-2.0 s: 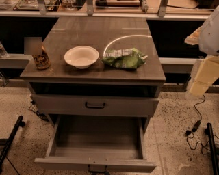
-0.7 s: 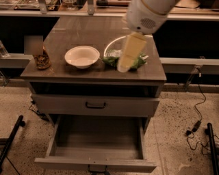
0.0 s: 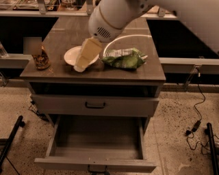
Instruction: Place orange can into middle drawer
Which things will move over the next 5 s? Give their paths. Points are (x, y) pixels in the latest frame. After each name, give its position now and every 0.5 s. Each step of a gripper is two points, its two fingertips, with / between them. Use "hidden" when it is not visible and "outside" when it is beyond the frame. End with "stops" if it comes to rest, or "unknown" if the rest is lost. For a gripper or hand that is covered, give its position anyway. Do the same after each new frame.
robot gripper: (78, 70)/(94, 24) (63, 66)/(81, 25) (60, 66)/(76, 27) (51, 65)/(66, 30) (46, 65)/(60, 33) (39, 63)/(56, 35) (34, 62)/(51, 36) (27, 58)/(49, 33) (24, 56)/(42, 35) (24, 54)/(34, 39) (23, 52)/(26, 43)

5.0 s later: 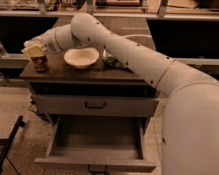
orange can: (37, 56) (41, 55) (52, 50) (65, 56) (69, 61) (75, 69) (83, 81) (89, 94) (95, 106) (100, 117) (104, 124)
robot gripper: (23, 52)/(26, 43) (27, 51)/(31, 41) (38, 47)/(45, 33) (52, 54)/(59, 37) (57, 60)/(65, 43) (65, 68)/(71, 51) (75, 81)/(80, 64) (81, 95)/(85, 77) (87, 109)/(91, 91) (93, 121)/(96, 103) (98, 129)/(101, 111)

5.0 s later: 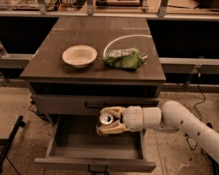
orange can: (104, 124) (108, 125) (113, 127) (115, 131) (115, 132) (116, 134) (117, 137) (118, 138) (118, 139) (119, 140) (120, 142)
robot gripper: (98, 129)/(101, 111) (102, 131)/(105, 114) (107, 133)/(109, 118) (110, 136)/(112, 121) (109, 137)/(112, 122) (111, 140)/(113, 125) (112, 142)/(113, 128) (113, 143)/(114, 129) (114, 145)/(115, 130) (115, 148)/(116, 127) (119, 157)/(121, 121)

